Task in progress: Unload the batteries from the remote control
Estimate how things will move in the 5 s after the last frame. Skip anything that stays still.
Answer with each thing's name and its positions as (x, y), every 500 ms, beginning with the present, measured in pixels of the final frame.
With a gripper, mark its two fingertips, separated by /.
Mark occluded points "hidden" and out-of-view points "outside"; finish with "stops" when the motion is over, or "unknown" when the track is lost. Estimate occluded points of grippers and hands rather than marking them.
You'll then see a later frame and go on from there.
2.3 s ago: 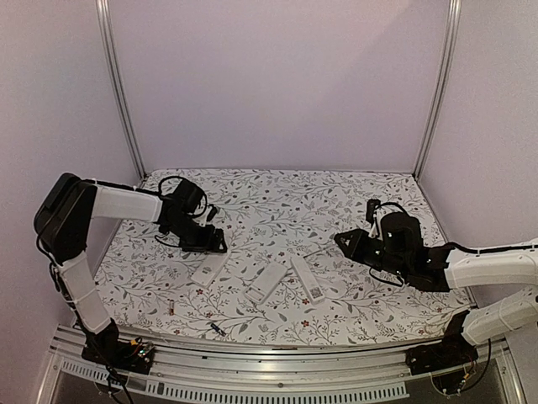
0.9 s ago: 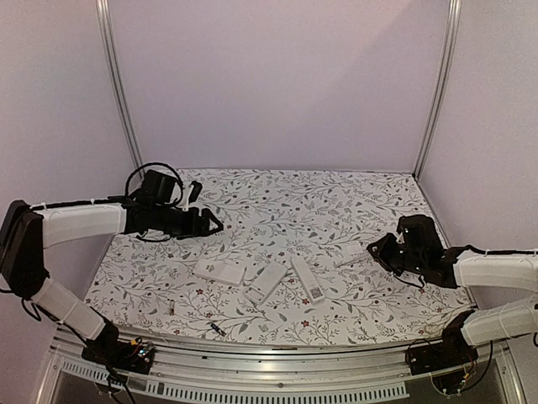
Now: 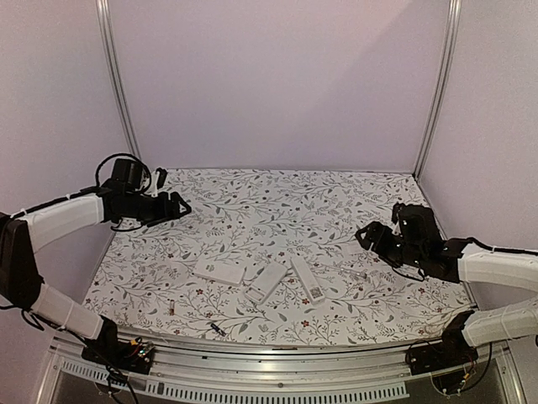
white remote control with green label: (219, 272) (219, 272) (219, 272) (219, 272) (219, 270) (225, 273) (224, 252) (222, 240) (223, 238) stops
small white battery cover: (236, 275) (236, 275) (236, 275) hidden hidden hidden hidden (239, 250) stops
robot's left gripper: (171, 216)/(190, 210) (166, 214)/(183, 206) (166, 215)/(183, 207) (168, 216)/(185, 208) (169, 218)/(186, 209) (172, 219)/(188, 211) (190, 226)/(202, 217) (207, 235)/(214, 228) (211, 235)/(214, 231) (213, 235)/(214, 232) (207, 229)/(208, 227)
robot's right gripper: (355, 234)/(376, 248) (267, 217)/(294, 210) (225, 245)/(248, 229) (221, 283)/(239, 261) (222, 284)/(233, 266) (227, 285)/(237, 270) (228, 268)/(240, 254) (227, 255)/(240, 242) (228, 256)/(241, 242) (230, 257)/(243, 243) (234, 256)/(260, 236)

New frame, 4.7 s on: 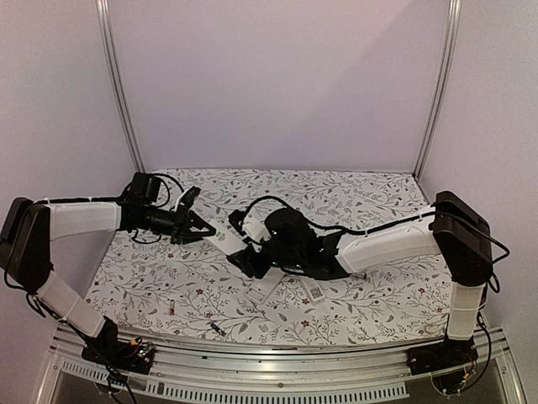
white remote control with green label: (226, 241) (227, 237) (227, 233) (227, 229) (228, 226) stops
small white battery cover: (240, 253) (242, 250) (244, 246) (245, 243) (247, 239) stops
robot's left gripper: (213, 235)/(214, 232) (204, 216)/(204, 215) (207, 213)/(207, 212) stops
robot's right gripper: (230, 258)/(244, 243) (245, 230)/(271, 224) (250, 229)/(264, 230) (241, 233)/(250, 234) (242, 237)/(249, 237) (242, 238)/(246, 238) (242, 239)/(246, 239) (243, 240)/(248, 240) (247, 245)/(251, 245) stops

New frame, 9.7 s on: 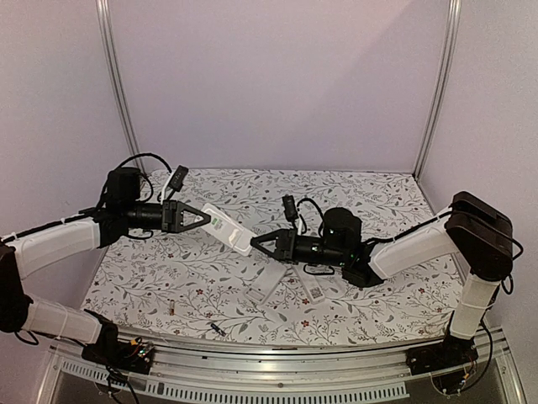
white remote control with green label: (228, 229) (226, 227) (224, 225) (220, 240) (224, 254) (229, 267) (233, 281) (232, 300) (238, 303) (236, 304) (235, 306)
small white battery cover: (245, 242) (248, 245) (251, 248) (273, 246) (279, 246) (284, 246) (289, 247) stops
robot's left gripper: (209, 219)/(210, 219) (210, 220)/(210, 220) (204, 215)/(205, 214) (205, 230)/(206, 229) (204, 241)/(206, 240) (207, 243)/(209, 242) (221, 268)/(223, 267) (221, 287)/(223, 286) (226, 290)/(227, 289) (216, 295)/(225, 291) (204, 282)/(225, 277)
robot's right gripper: (252, 243)/(254, 244) (249, 243)/(250, 244) (255, 248)/(256, 249) (274, 245)/(275, 246) (289, 238)/(291, 238) (283, 234)/(285, 235) (282, 239)/(289, 240) (284, 241)/(299, 243) (302, 240)/(322, 244) (317, 230)/(340, 235) (321, 228)/(345, 235)

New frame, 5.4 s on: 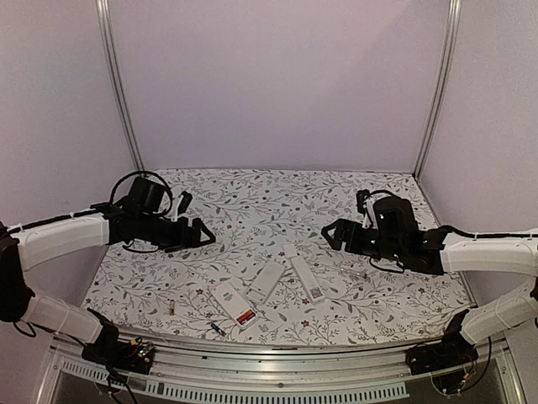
thin clear-handled screwdriver: (346, 271) (346, 271) (346, 271) (345, 271) (342, 270) (340, 270) (340, 270) (340, 271) (331, 264) (300, 253) (272, 255)
robot's left gripper: (193, 244)/(214, 240) (165, 209)/(186, 203) (163, 213)/(184, 207) (164, 215)/(186, 210) (165, 216)/(186, 211) (165, 216)/(186, 211) (166, 217)/(187, 211) (166, 217)/(187, 212) (193, 222)/(214, 222) (246, 220)/(262, 227) (253, 228)/(264, 225)
robot's right gripper: (323, 231)/(348, 237) (346, 232)/(372, 242) (354, 257)/(374, 265) (350, 264)/(366, 270) (338, 274)/(353, 278) (339, 273)/(350, 275) (340, 276)/(348, 277) (340, 275)/(343, 275) (335, 263)/(338, 263) (300, 253)/(301, 253) (274, 261)/(276, 259)

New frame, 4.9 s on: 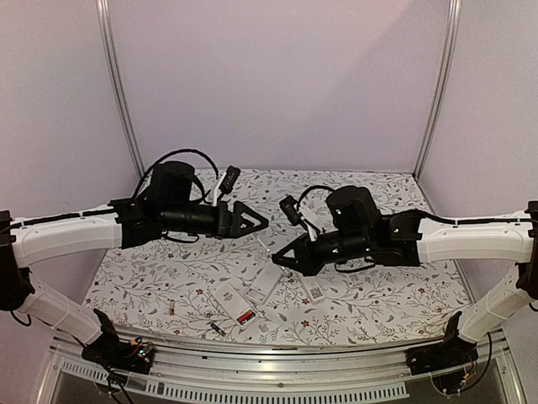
thin clear-handled screwdriver: (272, 255) (271, 254) (268, 256) (263, 250) (247, 225) (245, 222) (242, 219) (240, 218) (242, 220) (258, 237) (278, 262)
robot's left gripper: (252, 226)/(267, 223) (250, 239)/(256, 236) (252, 238)/(255, 235) (251, 238)/(252, 238) (223, 210)/(223, 210) (215, 202)/(215, 202) (215, 204)/(215, 204) (215, 205)/(215, 205) (214, 204)/(214, 204) (213, 237)/(223, 229) (210, 288)/(223, 281)
robot's right gripper: (274, 259)/(276, 258) (271, 258)/(273, 256) (266, 259)/(269, 257) (260, 261)/(276, 246) (287, 221)/(308, 224) (258, 208)/(268, 211) (246, 220)/(252, 220) (244, 219)/(247, 219) (243, 218)/(245, 218) (270, 222)/(272, 222) (284, 272)/(287, 271)

